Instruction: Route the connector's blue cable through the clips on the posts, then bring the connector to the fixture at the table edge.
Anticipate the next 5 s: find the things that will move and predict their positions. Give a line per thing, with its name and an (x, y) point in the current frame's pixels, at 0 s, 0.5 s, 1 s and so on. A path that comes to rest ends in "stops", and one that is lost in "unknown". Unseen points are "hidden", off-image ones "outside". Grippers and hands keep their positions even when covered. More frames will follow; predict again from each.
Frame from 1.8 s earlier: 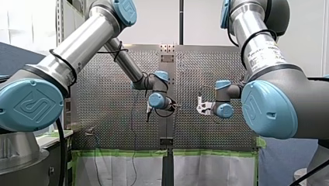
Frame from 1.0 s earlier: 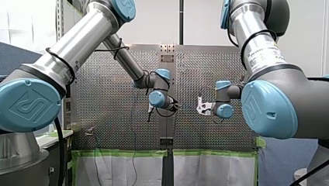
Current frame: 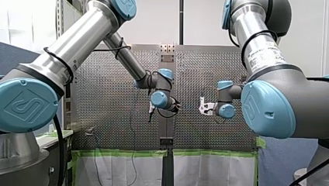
thin blue cable with connector: (132, 116) (131, 115) (131, 115) (131, 115) (131, 114) (131, 114) (132, 113) (134, 111) (135, 107) (137, 102) (137, 101)
robot's left gripper: (177, 107) (175, 103) (169, 94) (167, 87) (160, 82) (154, 85) (148, 105) (141, 115) (138, 118) (140, 115) (140, 115)
robot's right gripper: (212, 107) (212, 107) (212, 107) (212, 108) (212, 108) (212, 108) (214, 107) (218, 95) (221, 81) (229, 69) (239, 71)

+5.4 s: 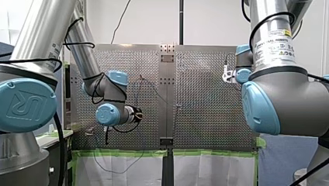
thin blue cable with connector: (137, 100) (137, 98) (137, 96) (137, 95) stops

